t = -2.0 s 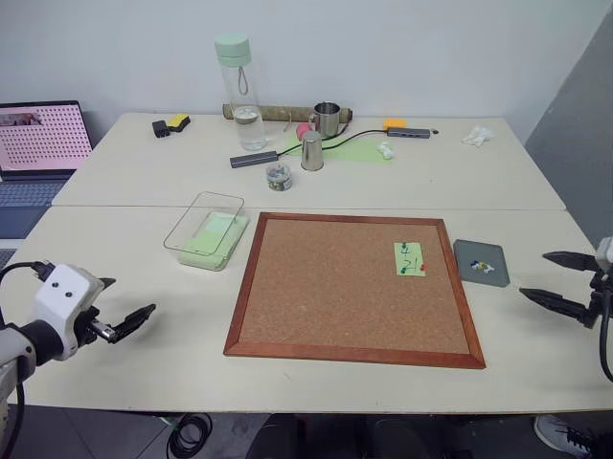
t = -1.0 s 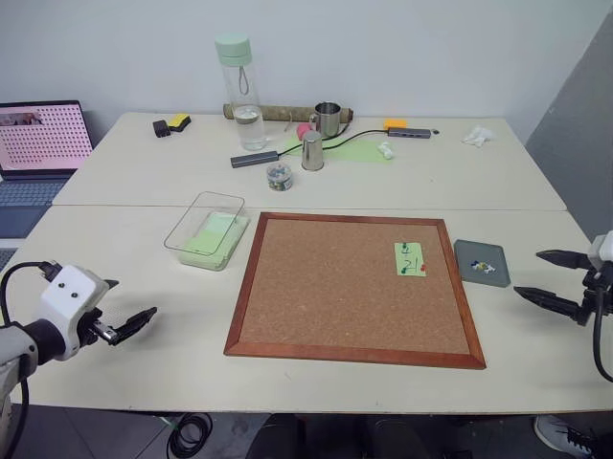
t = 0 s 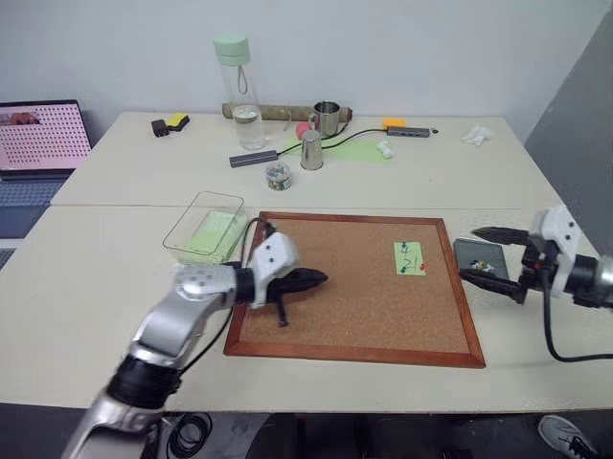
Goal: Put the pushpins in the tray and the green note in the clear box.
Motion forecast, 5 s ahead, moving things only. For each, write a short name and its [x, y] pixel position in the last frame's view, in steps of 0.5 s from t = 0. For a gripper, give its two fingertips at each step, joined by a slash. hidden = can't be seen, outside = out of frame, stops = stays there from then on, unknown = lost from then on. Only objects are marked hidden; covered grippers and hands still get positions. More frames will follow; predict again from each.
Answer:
green pushpin: [404, 246] [407, 246] [407, 246] [405, 245] [405, 242] [408, 234] [427, 237] [469, 257] hidden hidden hidden
left gripper: [328, 278]/[324, 274] [353, 281]/[351, 278] stops
right gripper: [458, 273]/[470, 231] [403, 254]/[421, 224] [399, 250]/[414, 231] [400, 245]/[406, 238] [402, 240]/[404, 237] [404, 233]/[407, 229] [424, 236]/[427, 232] [467, 256]/[470, 252] [456, 256]/[472, 240] [421, 268]/[437, 252] [415, 268]/[424, 259]

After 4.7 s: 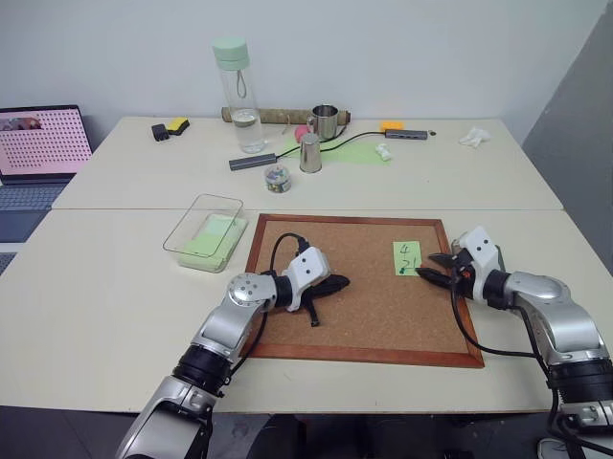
green paper note: [408, 258] [408, 258] [408, 258] [407, 258] [407, 258] [407, 258] [407, 258] [406, 258] [405, 251] [400, 235] [386, 225]
red pushpin: [421, 267] [420, 267] [423, 257] [455, 247] [475, 250] [476, 253] [476, 253] [475, 253] [475, 253] hidden hidden
green pushpin: [402, 271] [402, 271] [402, 271] [402, 271] [402, 271] [402, 271] [402, 270] [400, 270] [399, 263] [395, 251] [383, 247]
left gripper: [350, 282]/[348, 279] [349, 283]/[347, 280] [349, 284]/[347, 281] [349, 284]/[347, 281] [349, 284]/[347, 281] [349, 284]/[347, 282] [349, 285]/[347, 282] [348, 285]/[346, 282] [347, 281]/[344, 278] [353, 264]/[349, 261] [374, 237]/[371, 233]
right gripper: [415, 270]/[427, 256] [415, 267]/[422, 260] [420, 256]/[423, 253] [452, 245]/[455, 242] [468, 248]/[480, 244] [431, 263]/[448, 249] [386, 276]/[399, 257] [394, 270]/[399, 264] [395, 262]/[398, 259] [392, 251]/[394, 248] [379, 249]/[381, 245]

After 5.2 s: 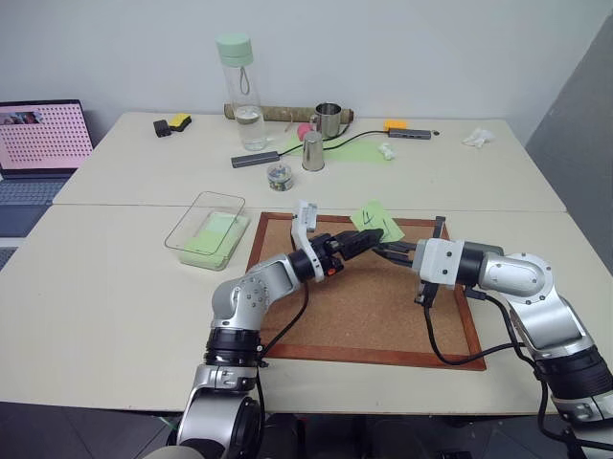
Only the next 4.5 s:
green paper note: [377, 225] [372, 228] [369, 230] [359, 234] [351, 230] [343, 225] [303, 220] [226, 218] [210, 235] [212, 234]
green pushpin: [375, 247] [370, 249] [368, 244] [378, 236] [417, 245] [455, 253] [478, 258] [488, 260] stops
left gripper: [383, 233]/[379, 229] [380, 227]/[377, 225] [372, 230]/[369, 228] [364, 231]/[361, 230] [356, 227]/[353, 225] [348, 223]/[345, 221] [308, 214]/[305, 212] [232, 196]/[228, 194] [229, 182]/[199, 175] [151, 281]/[119, 252]
right gripper: [372, 249]/[374, 245] [367, 251]/[368, 247] [366, 246]/[367, 242] [375, 236]/[378, 231] [406, 235]/[418, 223] [437, 233]/[458, 215] [429, 227]/[449, 194] [396, 232]/[408, 193] [388, 236]/[398, 197] [455, 273]/[468, 240]

